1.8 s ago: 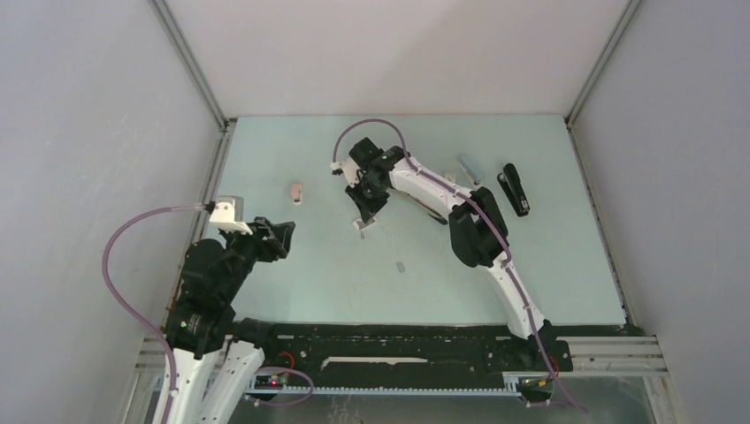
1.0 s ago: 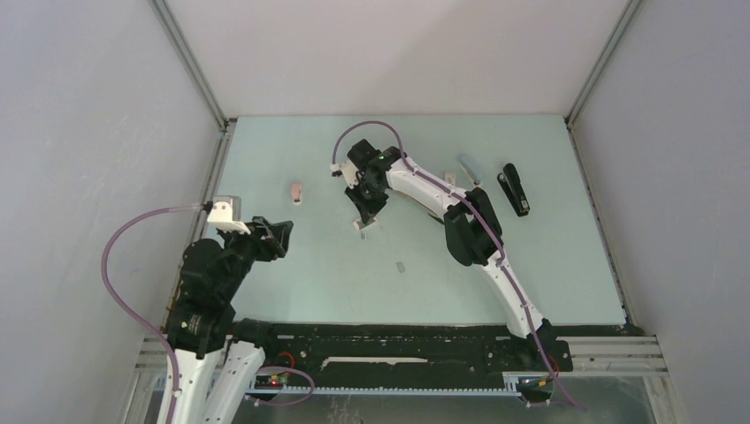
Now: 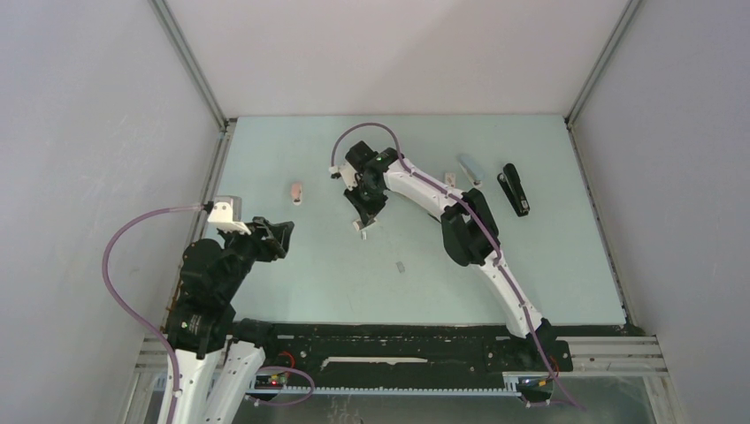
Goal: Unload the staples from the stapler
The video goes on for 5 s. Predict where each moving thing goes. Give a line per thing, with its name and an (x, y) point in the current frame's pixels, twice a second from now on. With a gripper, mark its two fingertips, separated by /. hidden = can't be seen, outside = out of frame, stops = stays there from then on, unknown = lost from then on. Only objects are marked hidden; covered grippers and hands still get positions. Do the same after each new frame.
robot's left gripper: (270, 221)/(292, 221) (269, 221)/(291, 221) (269, 221)/(291, 221) (269, 221)/(291, 221) (269, 221)/(291, 221) (268, 220)/(290, 221) (283, 222)/(310, 221) (322, 239)/(342, 237) (337, 249)/(357, 246) (351, 232)/(368, 229) (359, 233)/(367, 232)
robot's right gripper: (366, 223)/(368, 222) (366, 224)/(369, 221) (365, 223)/(368, 220) (364, 221)/(366, 219) (362, 221)/(365, 218) (361, 218)/(364, 216) (391, 223)/(395, 213) (420, 213)/(426, 202) stops

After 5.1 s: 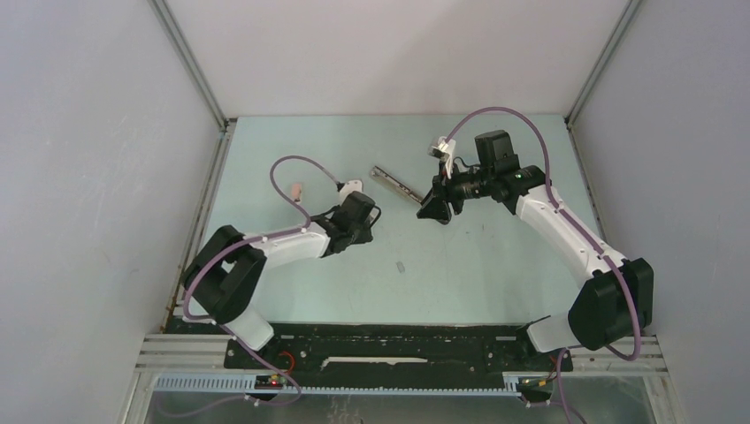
robot's left gripper: (359, 232)/(368, 232) (359, 234)/(369, 234) (361, 232)/(370, 231) (362, 232)/(366, 231) (363, 232)/(366, 232) (363, 229)/(365, 229) (365, 212)/(367, 212) (363, 214)/(365, 214) (362, 214)/(364, 214) (361, 212)/(363, 212) (357, 217)/(359, 217)

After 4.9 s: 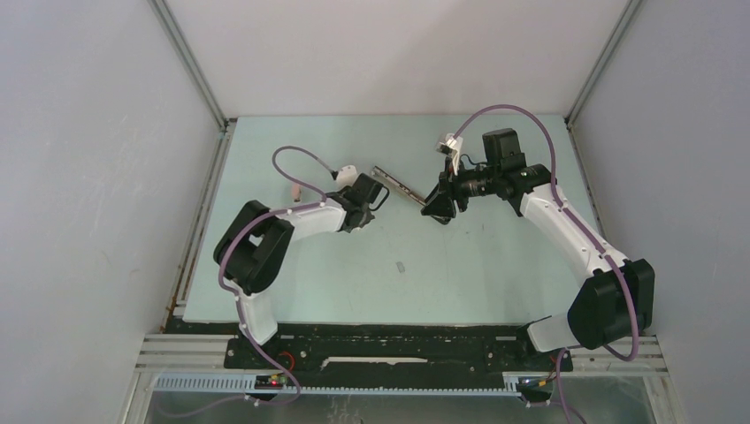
robot's left gripper: (357, 217)/(359, 216) (356, 219)/(358, 218) (355, 218)/(360, 216) (356, 208)/(360, 206) (347, 201)/(347, 201) (357, 210)/(357, 210) (366, 210)/(366, 210) (355, 194)/(360, 193) (360, 203)/(366, 204) (356, 218)/(361, 219) (361, 215)/(363, 216)

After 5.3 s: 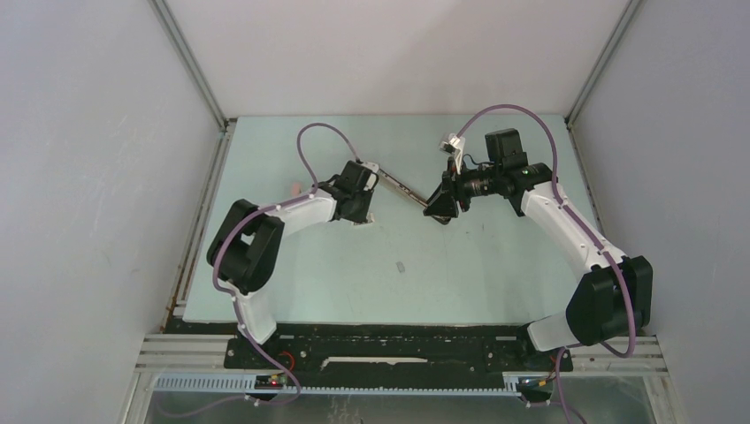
robot's left gripper: (360, 216)/(363, 217) (361, 219)/(361, 219) (359, 218)/(359, 218) (361, 218)/(361, 218) (363, 214)/(363, 214) (365, 216)/(365, 216) (364, 218)/(365, 218) (361, 216)/(364, 216) (355, 193)/(365, 193) (309, 217)/(338, 220) (297, 206)/(329, 210)
robot's right gripper: (424, 211)/(428, 202) (425, 211)/(428, 202) (425, 211)/(428, 202) (424, 212)/(428, 202) (424, 212)/(428, 202) (425, 211)/(428, 202) (425, 211)/(428, 202) (425, 211)/(428, 202) (423, 216)/(426, 207) (410, 236)/(413, 223) (407, 257)/(412, 244)

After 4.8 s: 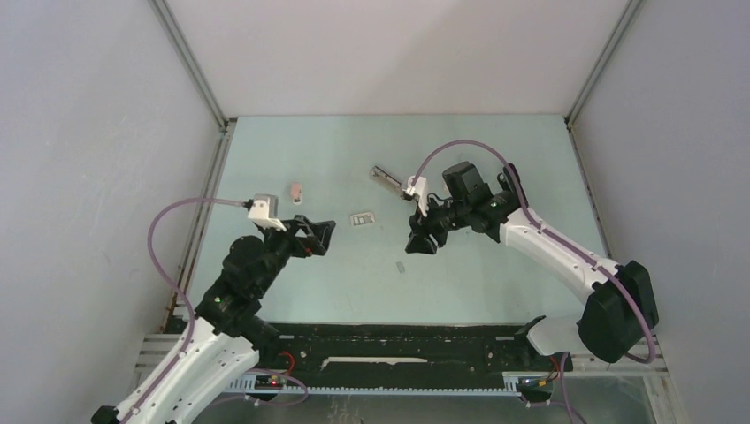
robot's left gripper: (304, 220)/(333, 221) (300, 218)/(333, 223) (286, 215)/(319, 217) stops
robot's right gripper: (407, 250)/(410, 237) (405, 261)/(411, 250) (395, 272)/(404, 260) (391, 277)/(400, 265) (388, 281)/(399, 269) (389, 269)/(402, 259) (392, 265)/(405, 255) (393, 263)/(406, 254) (393, 260)/(406, 251) (394, 260)/(407, 251) (396, 267)/(406, 260)

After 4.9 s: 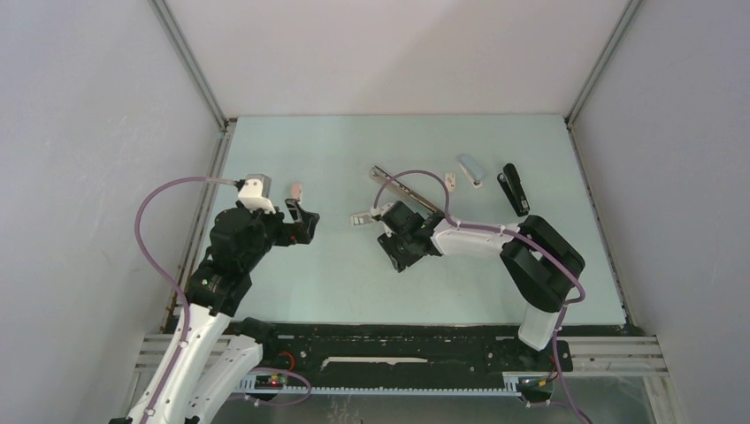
robot's right gripper: (396, 267)/(407, 259) (397, 266)/(403, 261) (398, 265)/(401, 263) (397, 266)/(402, 261) (398, 266)/(400, 264) (399, 262)/(401, 260) (386, 245)/(388, 244) (363, 224)/(365, 223) (356, 213)/(358, 212) (363, 211)/(366, 210) (363, 212)/(365, 211)

